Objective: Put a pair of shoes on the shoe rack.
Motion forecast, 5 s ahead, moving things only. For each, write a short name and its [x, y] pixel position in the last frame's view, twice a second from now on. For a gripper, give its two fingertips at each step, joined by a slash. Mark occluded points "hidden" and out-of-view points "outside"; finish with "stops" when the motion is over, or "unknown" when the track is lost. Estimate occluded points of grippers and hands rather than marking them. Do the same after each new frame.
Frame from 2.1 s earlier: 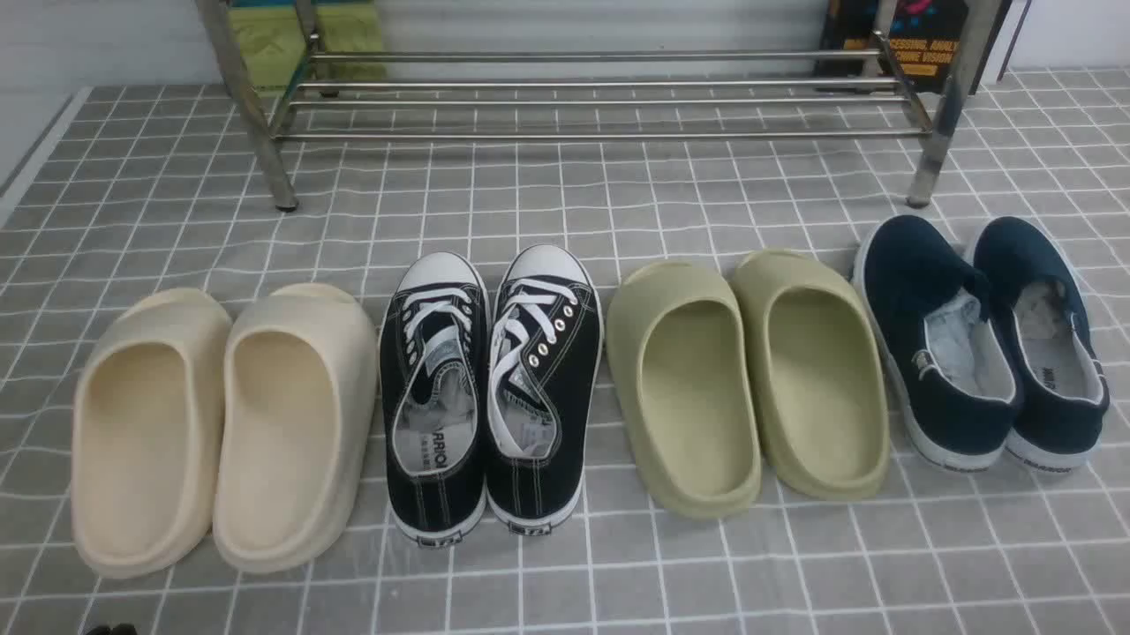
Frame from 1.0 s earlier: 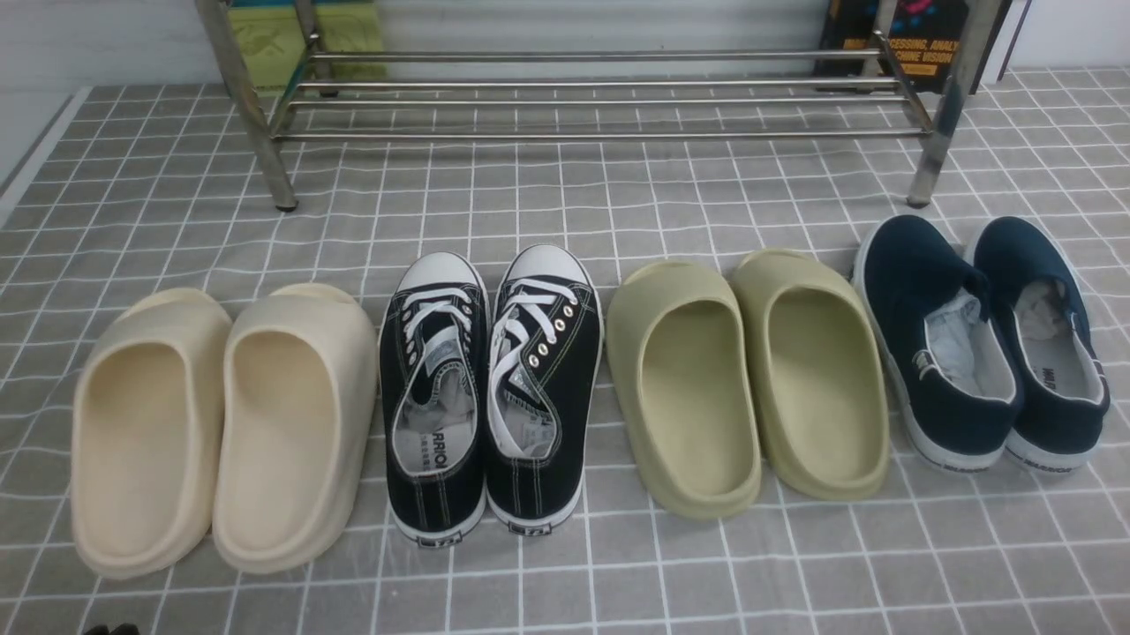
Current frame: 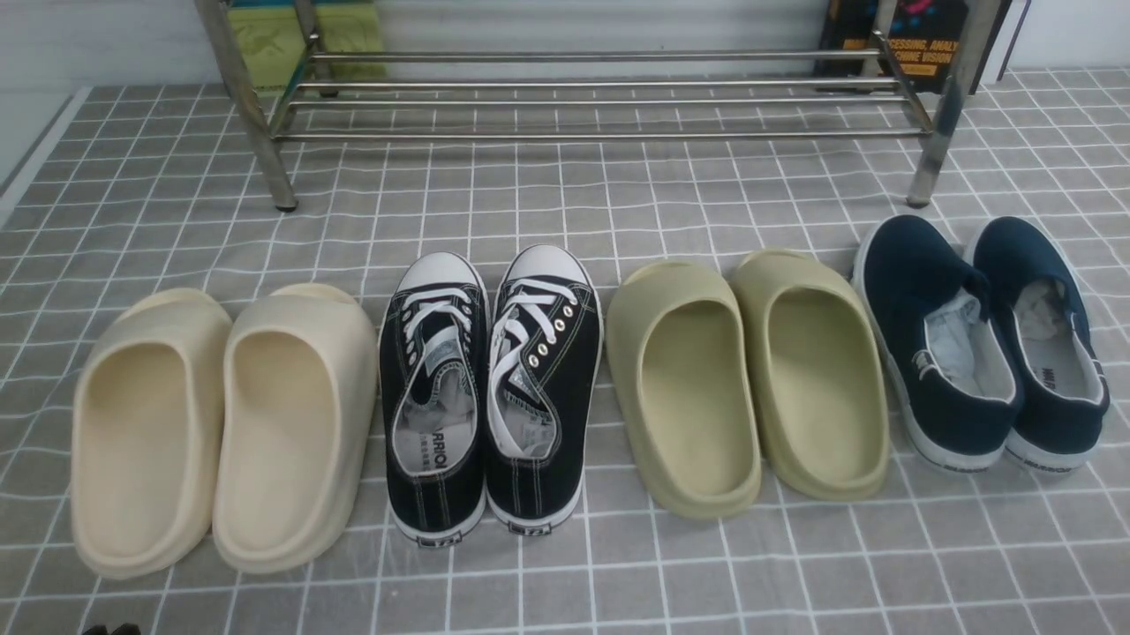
navy slip-on shoe: [936, 340] [936, 340] [936, 340] [936, 340] [936, 340] [944, 334] [951, 277] [833, 120] [801, 81] [815, 96] [805, 107]
navy slip-on shoe: [1036, 340] [1036, 340] [1036, 340] [1036, 340] [1036, 340] [1038, 341] [1045, 346] [1045, 346] [1064, 361] [1090, 391] [1092, 402]
robot's right gripper: outside outside outside outside [994, 323]/[1029, 316] [902, 366]/[937, 361] [945, 261]/[953, 258] [813, 133]/[820, 130] [800, 74]/[807, 73] [798, 87]/[809, 84] [776, 116]/[839, 99]

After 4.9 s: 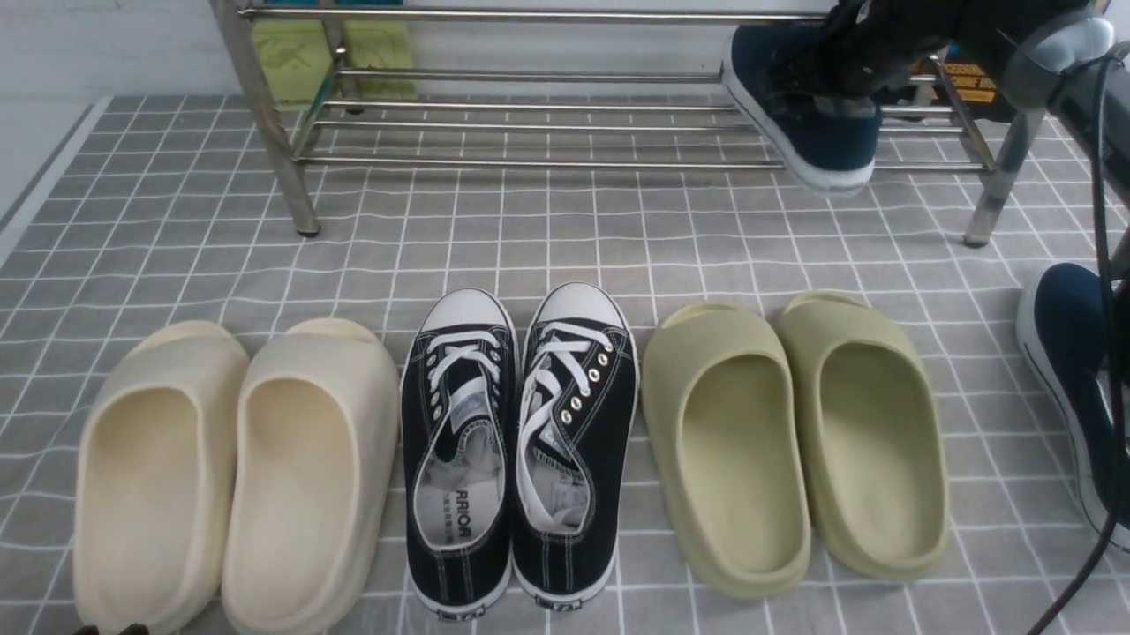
navy slip-on shoe: [803, 106] [812, 112] [809, 116] [801, 117] [793, 117] [786, 118] [786, 118] [786, 118] [776, 115] stops
robot's right gripper: [775, 104]/[835, 89] [791, 117]/[850, 99] [834, 64]/[900, 43] [932, 216]/[1002, 197] [1002, 202]/[1081, 187] [885, 216]/[886, 215] [810, 198]/[810, 198] [907, 195]/[909, 194] [852, 189]/[853, 189] [836, 175]/[837, 175] [896, 197]/[897, 197]

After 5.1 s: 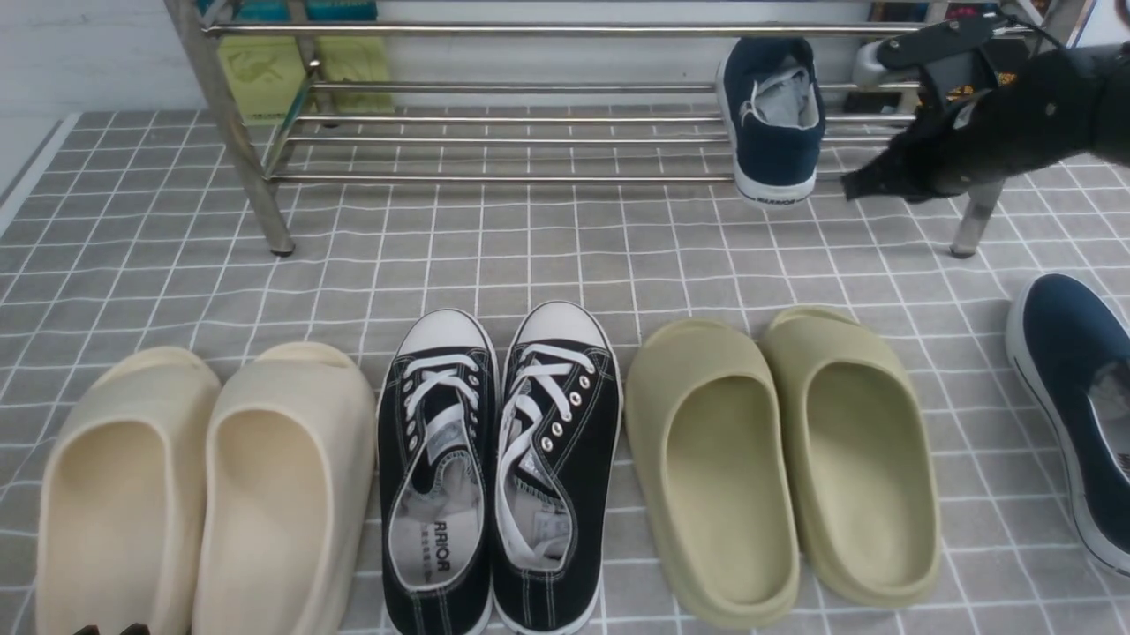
navy slip-on shoe: [1084, 416] [1088, 416] [1081, 417] [1080, 395] [1043, 274] [923, 152] [905, 134] stops
robot's right gripper: [883, 178]/[884, 177] [880, 191]/[886, 190] [1083, 425]/outside [1088, 462]/[1094, 461] [1035, 303]/[1040, 303] [902, 162]/[906, 161] [870, 137]/[891, 133] [890, 95]/[938, 83] outside outside outside

